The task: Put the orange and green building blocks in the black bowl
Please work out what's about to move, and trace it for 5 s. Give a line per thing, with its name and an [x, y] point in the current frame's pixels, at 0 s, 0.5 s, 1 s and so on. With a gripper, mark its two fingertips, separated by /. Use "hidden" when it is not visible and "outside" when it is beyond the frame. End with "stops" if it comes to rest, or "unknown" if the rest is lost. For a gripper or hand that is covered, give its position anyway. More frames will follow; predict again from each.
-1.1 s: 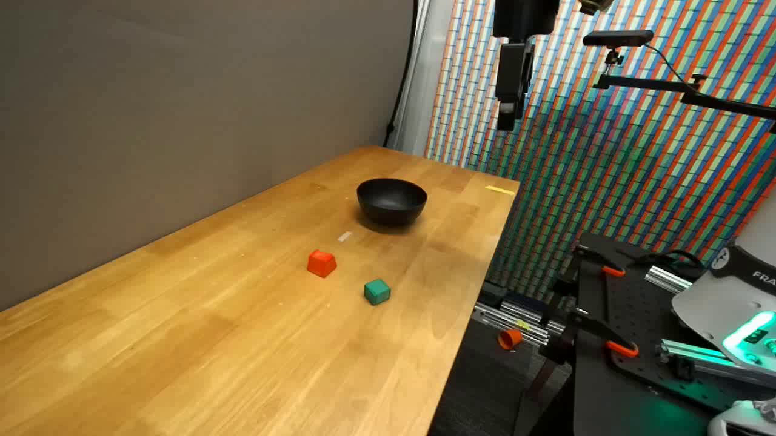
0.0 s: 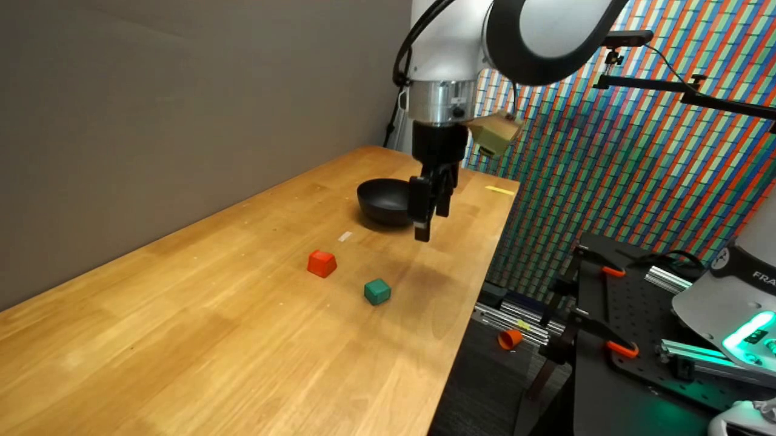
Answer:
green block: [377, 291] [377, 291] [378, 292] [384, 291] [395, 280] [403, 234] [401, 183] [392, 207] [383, 205] stops
gripper: [441, 215]/[423, 238] [411, 253]/[392, 281] [386, 271]/[366, 302] [376, 287]/[366, 302] [392, 282]/[382, 295] [398, 224]/[388, 236] [399, 163]/[390, 174] [396, 165]/[377, 186] [364, 195]/[332, 217] [341, 236]/[307, 258] [332, 266]/[308, 287]

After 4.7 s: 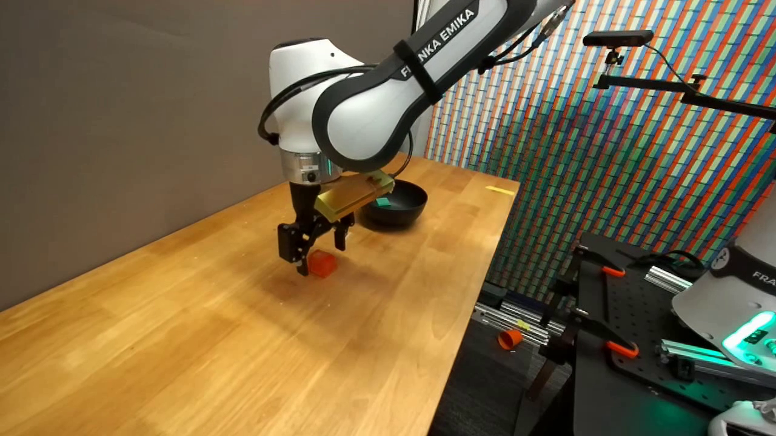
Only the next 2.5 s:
orange block: [321, 263] [323, 248] [324, 234] [341, 222] [369, 213] [396, 204]
gripper: [338, 248]/[305, 272] [326, 268]/[308, 285] [325, 249]/[313, 263] [362, 188]/[349, 200] [411, 168]/[391, 184] [425, 158]/[395, 177]

